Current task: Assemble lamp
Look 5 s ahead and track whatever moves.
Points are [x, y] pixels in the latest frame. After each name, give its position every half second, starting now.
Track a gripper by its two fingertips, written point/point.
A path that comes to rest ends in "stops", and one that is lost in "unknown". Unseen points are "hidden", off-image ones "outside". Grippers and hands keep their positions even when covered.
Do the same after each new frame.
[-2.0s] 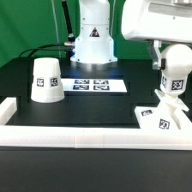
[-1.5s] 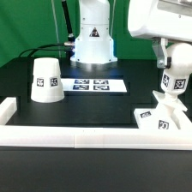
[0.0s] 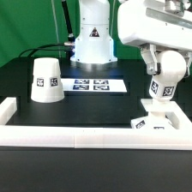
white lamp bulb: [168, 74] [167, 76] [166, 76] [167, 76] [168, 75] [168, 75] [165, 76] [167, 75] [165, 75] [163, 74] [163, 74]
gripper: [158, 73]/[180, 76] [153, 71]/[177, 75] [157, 61]/[181, 67] [157, 58]/[181, 63] [159, 62]/[182, 64] [156, 66]/[179, 67] [161, 69]/[185, 71] [159, 74]/[179, 74] [159, 73]/[178, 74] [155, 71]/[174, 73] [155, 71]/[174, 72]

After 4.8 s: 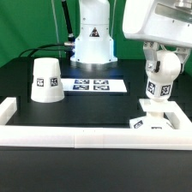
white lamp bulb: [163, 74] [163, 74] [163, 74] [162, 73] [161, 72] [160, 71] [158, 71] [157, 72] [156, 73] [161, 74] [162, 75]
white lamp base: [154, 120] [156, 120] [158, 119] [158, 118] [159, 117] [159, 117] [159, 117] [157, 119] stops
gripper: [155, 71]/[174, 72] [155, 71]/[175, 72] [150, 70]/[178, 73] [147, 68]/[180, 72] [143, 68]/[177, 72] [143, 67]/[176, 72] [141, 67]/[170, 72] [142, 67]/[166, 73] [145, 67]/[164, 74] [143, 68]/[165, 76] [138, 67]/[171, 76]

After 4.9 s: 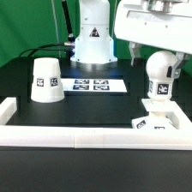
gripper: [139, 67]/[170, 76] [137, 68]/[174, 75] [140, 69]/[178, 73] [141, 69]/[179, 74] [138, 69]/[177, 70] [141, 68]/[180, 68] [142, 69]/[181, 69] [143, 71]/[181, 71] [142, 73]/[180, 74] [144, 74]/[175, 74] [144, 74]/[176, 74]

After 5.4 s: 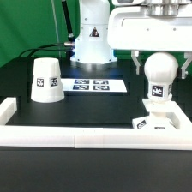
white lamp bulb: [161, 76] [160, 77] [162, 77] [163, 77] [165, 78] [165, 78] [165, 78] [165, 78] [163, 78] [161, 78] [160, 79]
gripper: [145, 75]/[177, 77] [148, 74]/[174, 78] [153, 74]/[171, 79] [159, 74]/[169, 80] [158, 74]/[173, 81] [151, 76]/[180, 81] [151, 77]/[188, 79] [148, 78]/[187, 78] [143, 79]/[178, 78] [146, 79]/[175, 78] [144, 78]/[176, 80]

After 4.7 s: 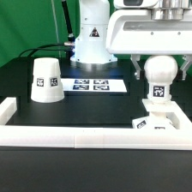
white lamp bulb: [160, 79] [160, 79] [160, 79] [160, 79] [161, 79] [164, 79] [164, 80] [163, 80] [161, 80] stops
gripper: [145, 79]/[175, 78] [144, 77]/[175, 81] [148, 76]/[172, 83] [151, 76]/[168, 83] [147, 76]/[177, 83] [148, 78]/[186, 81] [146, 79]/[184, 79] [141, 80]/[177, 79] [144, 80]/[174, 79] [143, 78]/[174, 81] [149, 76]/[172, 84]

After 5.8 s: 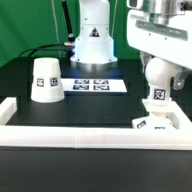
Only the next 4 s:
white lamp bulb: [161, 80] [163, 80] [163, 80] [160, 80] [157, 80] [157, 80] [159, 81] stops
gripper: [150, 75]/[173, 86] [152, 76]/[188, 83] [147, 78]/[186, 80] [143, 79]/[180, 78] [140, 81]/[171, 80] [140, 80]/[172, 81] [143, 78]/[172, 84] [146, 76]/[166, 85] [149, 76]/[165, 86]

